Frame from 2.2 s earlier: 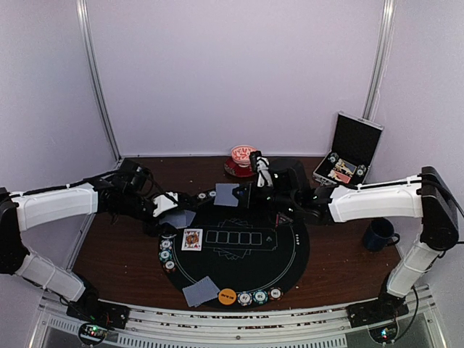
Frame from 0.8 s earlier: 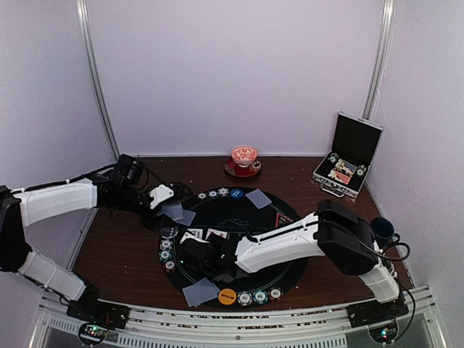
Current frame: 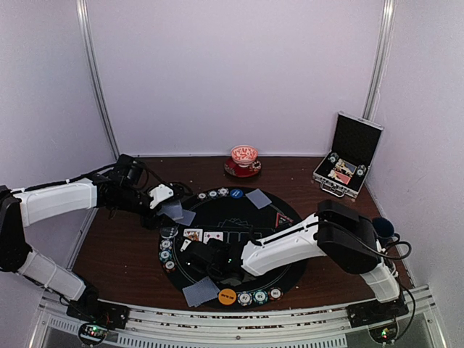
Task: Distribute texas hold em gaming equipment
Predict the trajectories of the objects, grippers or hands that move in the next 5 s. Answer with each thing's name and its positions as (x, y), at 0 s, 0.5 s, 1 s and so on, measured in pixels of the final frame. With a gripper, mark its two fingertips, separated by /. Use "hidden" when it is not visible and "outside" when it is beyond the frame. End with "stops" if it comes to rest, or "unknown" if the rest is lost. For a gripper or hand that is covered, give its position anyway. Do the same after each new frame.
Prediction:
ace of diamonds playing card: (170, 210) (170, 210) (170, 210) (170, 210) (170, 210) (170, 210) (171, 210) (172, 211) (173, 211) (176, 211) (181, 212)
robot's right gripper: (210, 248)/(211, 248) (212, 245)/(212, 245) (211, 244)/(211, 244) (208, 247)/(210, 242) (204, 253)/(208, 244) (206, 252)/(216, 232) (212, 206)/(237, 195) (185, 214)/(205, 214) (173, 212)/(191, 214) (183, 210)/(195, 214) (191, 211)/(193, 212)

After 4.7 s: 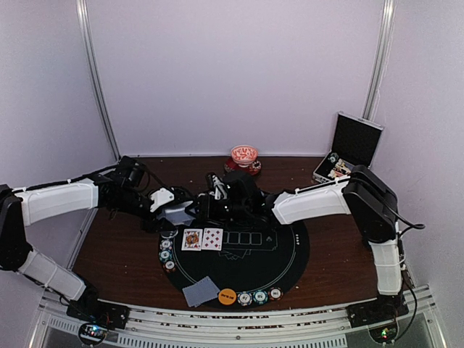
ace of diamonds playing card: (178, 212) (183, 213) (208, 198) (251, 199) (237, 226) (234, 234) (234, 239) (233, 242) stops
robot's right gripper: (188, 209)/(197, 212) (194, 210)/(194, 210) (216, 196)/(216, 196) (257, 197)/(257, 197) (242, 228)/(242, 228) (234, 236)/(234, 236) (232, 244)/(232, 244) (231, 249)/(231, 249) (229, 249)/(229, 249) (229, 252)/(230, 246) (227, 255)/(230, 244)

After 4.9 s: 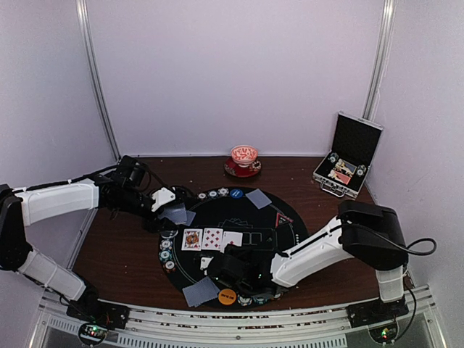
robot's right gripper: (228, 255)/(229, 246) (224, 250)/(236, 222) (253, 214)/(280, 199) (273, 215)/(300, 209) (271, 220)/(298, 215) (271, 220)/(296, 218) (273, 221)/(294, 220) (275, 220)/(293, 219) (271, 217)/(288, 215) (245, 201)/(263, 199) (229, 206)/(245, 203)

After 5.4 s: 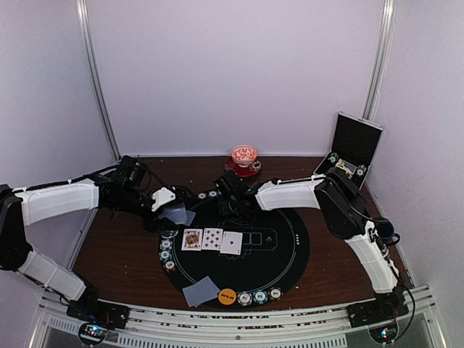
blue-backed playing card: (173, 214) (173, 214) (173, 214) (173, 214) (173, 214) (176, 213) (191, 211) (206, 208) (228, 211) (261, 225) (259, 232)
robot's right gripper: (224, 204)/(241, 201) (220, 204)/(242, 200) (217, 188)/(245, 183) (206, 208)/(228, 207) (176, 211)/(194, 212) (180, 211)/(191, 212) (187, 212)/(189, 212) (195, 209)/(195, 209) (250, 217)/(250, 217) (268, 227)/(268, 227) (260, 232)/(266, 234)

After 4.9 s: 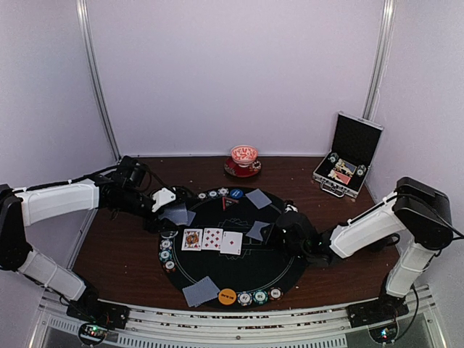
blue-backed playing card: (259, 231) (257, 235) (255, 238) (253, 242) stops
blue-backed playing card: (173, 214) (173, 214) (173, 214) (173, 214) (173, 214) (173, 214) (173, 214) (174, 214) (174, 215) (178, 214) (193, 215)
robot's right gripper: (262, 231)/(265, 233) (256, 240)/(264, 242) (248, 245)/(259, 248) (245, 252)/(259, 254) (239, 252)/(259, 252) (189, 215)/(213, 214) (184, 214)/(200, 215) (183, 210)/(200, 212) (175, 213)/(191, 215) (188, 209)/(193, 210) (197, 209)/(197, 209)

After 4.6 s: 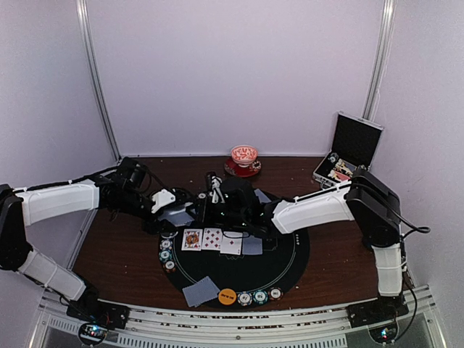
blue-backed playing card: (179, 214) (199, 215) (258, 220) (289, 228) (287, 228) (277, 230) (276, 235) (274, 237) (273, 240) (273, 241) hidden
robot's right gripper: (189, 209)/(191, 209) (201, 208)/(201, 208) (262, 215)/(262, 215) (297, 225)/(297, 225) (294, 226)/(294, 226) (284, 227)/(289, 230) (276, 236)/(283, 241) (269, 249)/(278, 252) (267, 251)/(278, 254) (260, 234)/(278, 239) (203, 216)/(219, 222)

